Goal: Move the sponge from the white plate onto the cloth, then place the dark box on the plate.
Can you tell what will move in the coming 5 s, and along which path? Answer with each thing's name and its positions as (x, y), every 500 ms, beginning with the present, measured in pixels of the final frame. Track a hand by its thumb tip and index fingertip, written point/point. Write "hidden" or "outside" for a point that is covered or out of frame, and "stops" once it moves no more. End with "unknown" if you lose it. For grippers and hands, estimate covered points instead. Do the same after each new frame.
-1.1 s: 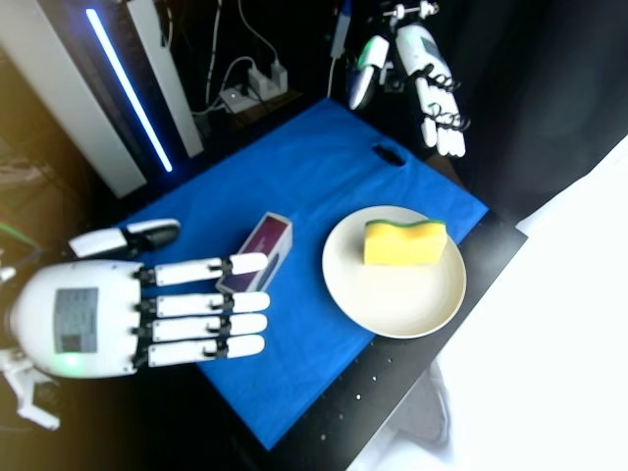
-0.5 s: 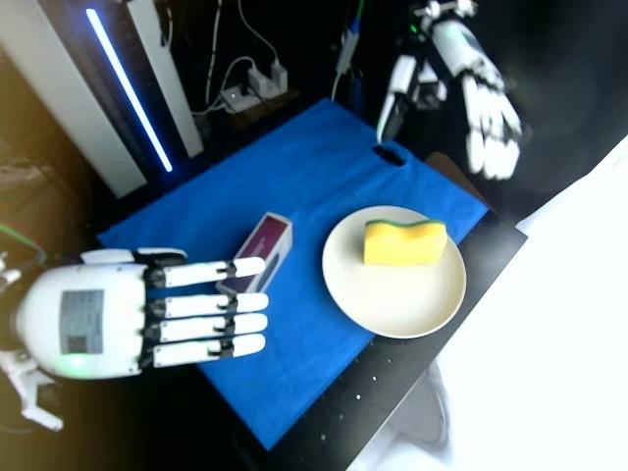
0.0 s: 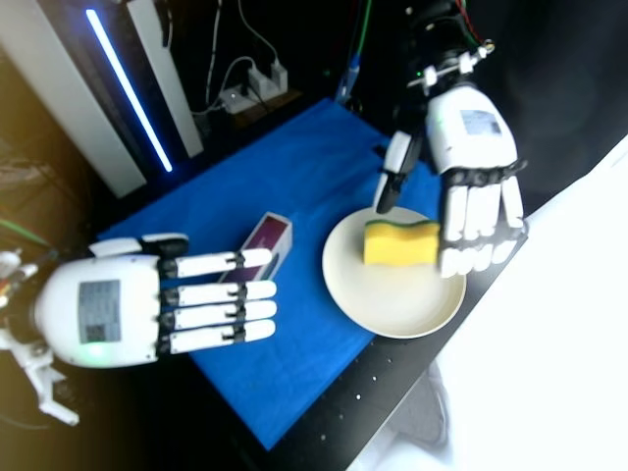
yellow sponge: (404, 242) (404, 242) (404, 242) (402, 227) (370, 154) (337, 129) (322, 146) (312, 151) (309, 156) stops
dark purple box: (255, 257) (255, 257) (255, 257) (255, 257) (255, 257) (255, 257) (255, 257) (255, 257) (255, 249) (262, 208) (315, 183)
left robot hand: (186, 242)/(270, 256) (188, 240)/(271, 254) (189, 238)/(271, 251) (190, 236)/(271, 249) (192, 231)/(273, 241) (196, 235)/(277, 243) (207, 239)/(287, 250) (223, 239)/(303, 253) (227, 258)/(293, 271) (238, 225)/(289, 229) (289, 199)/(350, 199)
right robot hand: (380, 211)/(447, 275) (386, 215)/(440, 270) (393, 220)/(433, 265) (392, 209)/(430, 248) (365, 132)/(391, 171) (334, 109)/(349, 144) (317, 127)/(340, 163) (309, 127)/(355, 171) (297, 118)/(365, 166) (297, 115)/(369, 162) (304, 107)/(386, 135)

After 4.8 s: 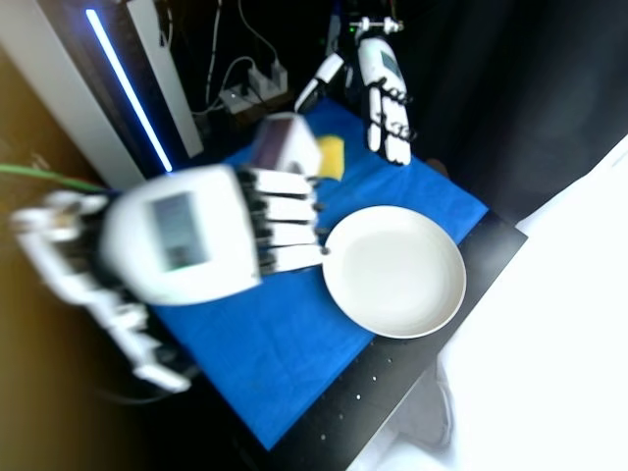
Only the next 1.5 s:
dark purple box: (279, 167) (369, 207) hidden hidden
left robot hand: (251, 186)/(312, 184) (345, 218)/(406, 222) (339, 209)/(433, 216) (333, 199)/(460, 211)
right robot hand: (298, 110)/(374, 149) (313, 102)/(404, 114) (313, 102)/(407, 110) (313, 101)/(410, 107)

